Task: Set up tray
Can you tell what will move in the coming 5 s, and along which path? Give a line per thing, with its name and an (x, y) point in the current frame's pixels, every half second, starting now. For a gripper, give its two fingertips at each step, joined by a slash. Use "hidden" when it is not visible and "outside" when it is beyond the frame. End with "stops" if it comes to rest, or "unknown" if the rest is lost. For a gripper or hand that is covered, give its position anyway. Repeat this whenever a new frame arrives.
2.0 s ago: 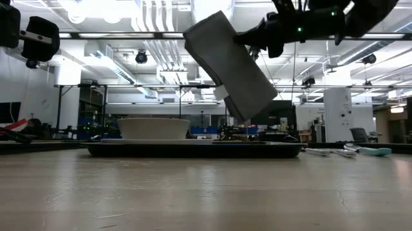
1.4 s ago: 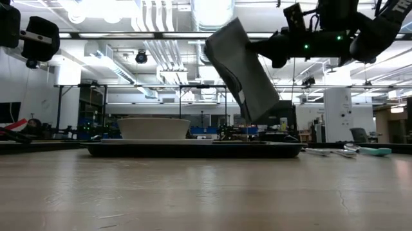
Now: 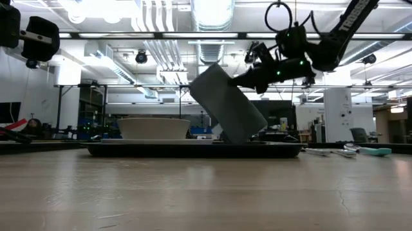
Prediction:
gray folded napkin: (229, 105) (235, 114) (242, 123) (250, 129) (259, 133) (256, 144) stops
robot's right gripper: (228, 82)/(228, 82) (231, 98)/(231, 98) (247, 114)/(247, 114) (258, 121)/(254, 123) (270, 118)/(268, 123) (262, 111)/(261, 116) (270, 132)/(269, 135) (265, 146)/(263, 149) (257, 146)/(256, 148) (256, 140)/(256, 143) (265, 136)/(268, 141)

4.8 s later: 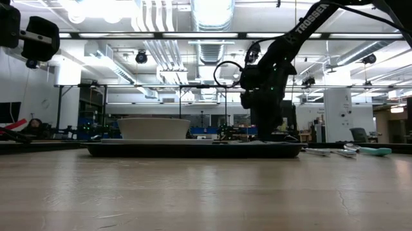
silver fork: (314, 151) (314, 151) (314, 151) (314, 151) (314, 151) (315, 151) (315, 151) (316, 149) (316, 144) (312, 138) (288, 134)
silver table knife: (341, 153) (341, 153) (341, 153) (341, 153) (341, 153) (341, 153) (341, 153) (344, 153) (351, 153) (357, 153) (357, 153)
robot's right gripper: (259, 136)/(262, 140) (269, 133)/(275, 138) (283, 115)/(294, 119) (297, 123)/(311, 126) (299, 131)/(315, 132) (305, 148)/(321, 147) (308, 156)/(324, 154) (308, 156)/(323, 154) (313, 155)/(314, 155) (314, 138)/(314, 138) (286, 127)/(287, 127)

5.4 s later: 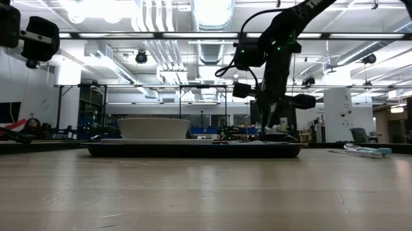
silver fork: (268, 130) (258, 139) (257, 143) stops
robot's right gripper: (265, 130)/(266, 131) (253, 139)/(254, 139) (256, 145)/(257, 145) (256, 146)/(257, 146) (253, 145)/(258, 145) (251, 129)/(256, 130) (272, 123)/(277, 122) (323, 123)/(329, 123) (355, 128)/(363, 127) (361, 146)/(368, 146) (358, 146)/(366, 146)

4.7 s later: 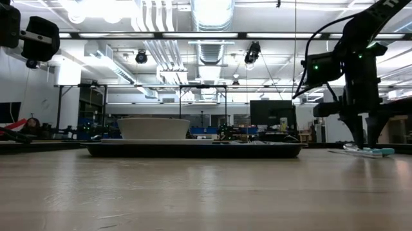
teal-handled spoon: (369, 150) (369, 150) (368, 150) (366, 150) (366, 150) (367, 150) (368, 150) (355, 139) (330, 128) (284, 127) (254, 135)
robot's right gripper: (364, 149)/(371, 149) (359, 146)/(366, 146) (366, 143)/(375, 143) (371, 147)/(378, 147) (366, 153)/(375, 153) (370, 156)/(379, 156) (373, 156)/(378, 156) (354, 142)/(359, 142) (330, 128)/(334, 129) (284, 128)/(288, 128) (250, 136)/(253, 136)

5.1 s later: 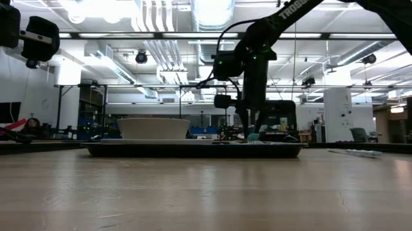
teal-handled spoon: (249, 137) (246, 138) (243, 140) (243, 145) (241, 143) (241, 141) (242, 141) (242, 141) (241, 143) stops
robot's right gripper: (249, 138)/(252, 139) (245, 140)/(248, 140) (242, 141)/(245, 141) (243, 152)/(247, 152) (238, 150)/(248, 150) (233, 143)/(240, 144) (241, 144)/(246, 144) (236, 145)/(245, 145) (235, 145)/(248, 146) (233, 141)/(244, 142) (251, 134)/(259, 134)

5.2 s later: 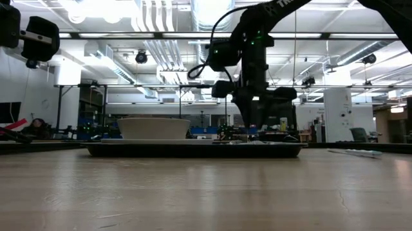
silver table knife: (357, 153) (357, 153) (357, 153) (357, 153) (357, 153) (361, 153) (363, 153) (351, 147) (331, 136) (307, 130) (275, 132)
robot's right gripper: (250, 128)/(259, 129) (271, 124)/(280, 123) (317, 129)/(327, 129) (347, 136)/(358, 135) (357, 147)/(369, 146) (364, 158)/(376, 157) (361, 157)/(373, 157) (366, 157)/(369, 157) (340, 144)/(343, 144) (310, 129)/(312, 130) (275, 133)/(277, 133)

